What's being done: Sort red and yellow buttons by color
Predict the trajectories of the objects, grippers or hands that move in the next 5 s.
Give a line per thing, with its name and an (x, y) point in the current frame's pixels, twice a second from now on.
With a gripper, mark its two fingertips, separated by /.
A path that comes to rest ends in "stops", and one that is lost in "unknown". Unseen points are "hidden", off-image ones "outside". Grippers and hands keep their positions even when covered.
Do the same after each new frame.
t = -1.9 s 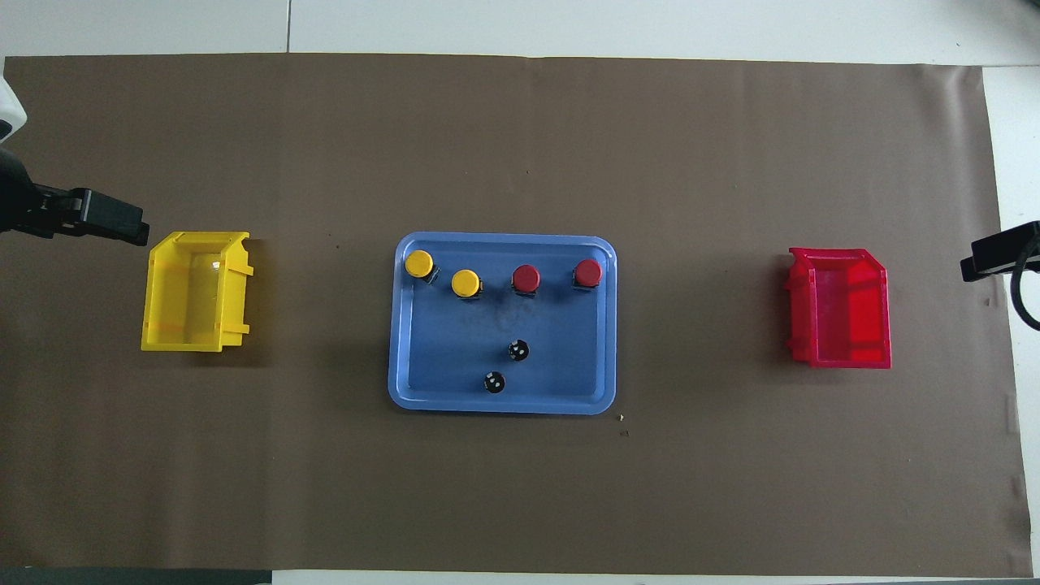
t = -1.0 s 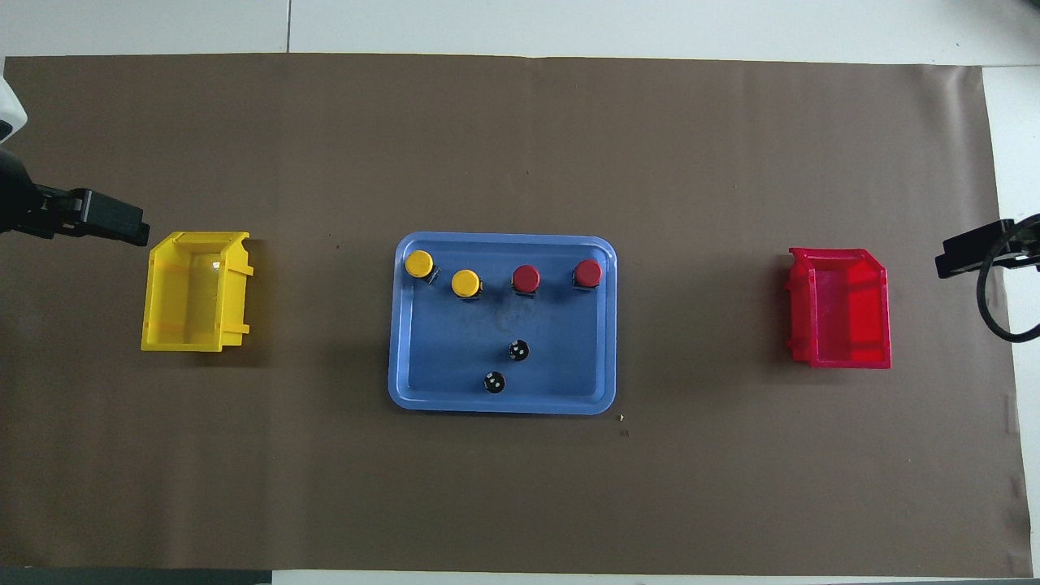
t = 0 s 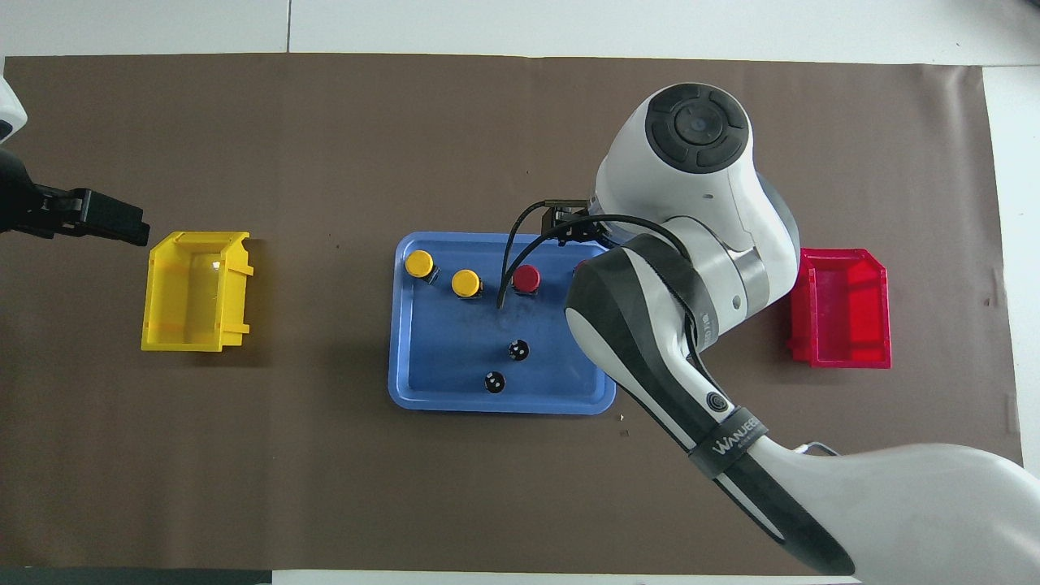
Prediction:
red push button: hidden (588, 275) (588, 275) (617, 262) (790, 279) (851, 300) hidden (834, 323) stops
yellow push button: (421, 265) (421, 265) (421, 265) (421, 265) (421, 265) (421, 265) (421, 265) (421, 264) (359, 262) (192, 258) (187, 284)
robot's left gripper: (138, 233)/(49, 227) (138, 233)/(49, 227) (138, 233)/(49, 227) (138, 233)/(50, 227) (297, 243)/(219, 241) (408, 265)/(349, 272) (436, 261)/(390, 269) (429, 264)/(403, 268) (384, 259)/(354, 263) (163, 252)/(132, 253) (173, 281)/(145, 282)
robot's right gripper: (632, 241)/(566, 237) (618, 264)/(559, 262) (608, 272)/(565, 271) (630, 245)/(602, 245) (879, 250)/(850, 256) (871, 292)/(845, 298) (853, 316)/(828, 323) (891, 297)/(835, 313) (813, 230)/(742, 242) (574, 242)/(507, 238) (551, 249)/(495, 244)

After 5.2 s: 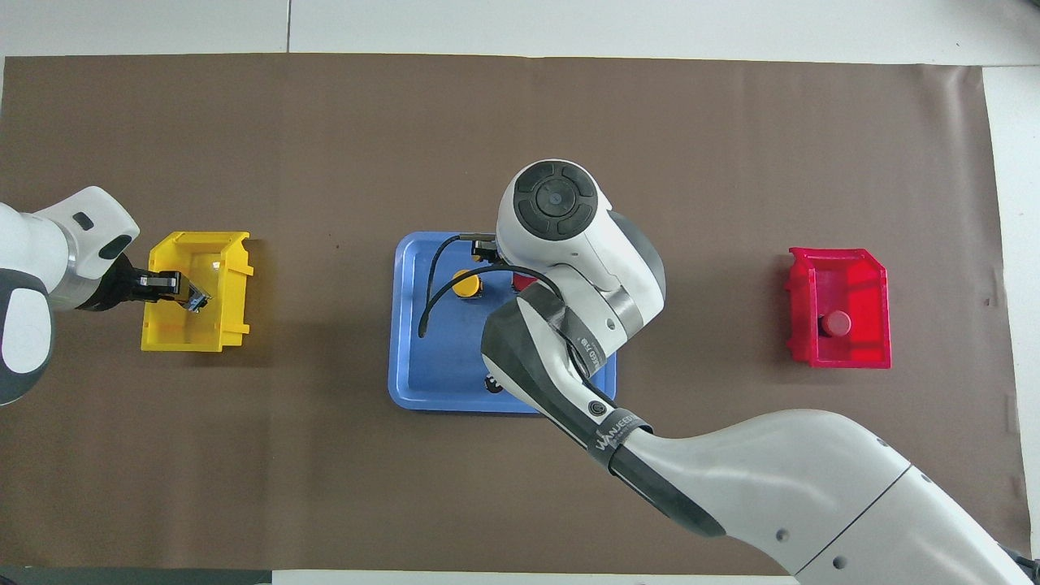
red push button: (525, 280) hidden (591, 213) (772, 236) (838, 264) (839, 272) (834, 264) stops
yellow push button: (185, 296) (191, 313) (190, 318) (190, 318) hidden hidden (190, 318) (190, 318) hidden (190, 318) (190, 318)
yellow push button: (466, 284) (466, 284) (466, 284) (466, 284) (466, 284) hidden hidden hidden (364, 258) (210, 249) (169, 256)
robot's left gripper: (181, 292)/(153, 292) (190, 311)/(163, 312) (199, 312)/(158, 314) (180, 269)/(112, 270) (432, 282)/(370, 289) (480, 288)/(422, 297) (486, 280)/(442, 288) (474, 278)/(449, 283) (391, 250)/(362, 255) (193, 237)/(160, 238) (168, 248)/(138, 248)
robot's right gripper: (550, 261)/(499, 257) (547, 274)/(511, 271) (624, 234)/(595, 234) (848, 225)/(820, 231) (860, 252)/(836, 262) (863, 267)/(839, 278) (870, 266)/(829, 284) (962, 235)/(893, 258) (1029, 256)/(944, 272) outside/(985, 274) outside/(978, 279)

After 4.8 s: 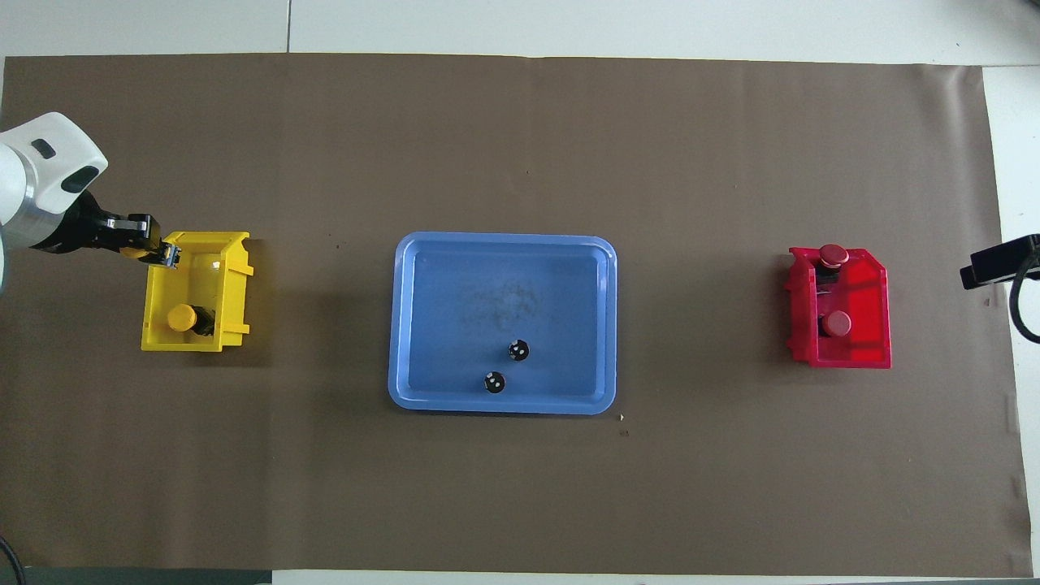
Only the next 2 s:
yellow push button: (153, 252) (195, 262) stops
robot's left gripper: (153, 243)/(121, 242) (189, 255)/(161, 255) (202, 258)/(174, 257) (208, 256)/(175, 255) (171, 232)/(101, 229)

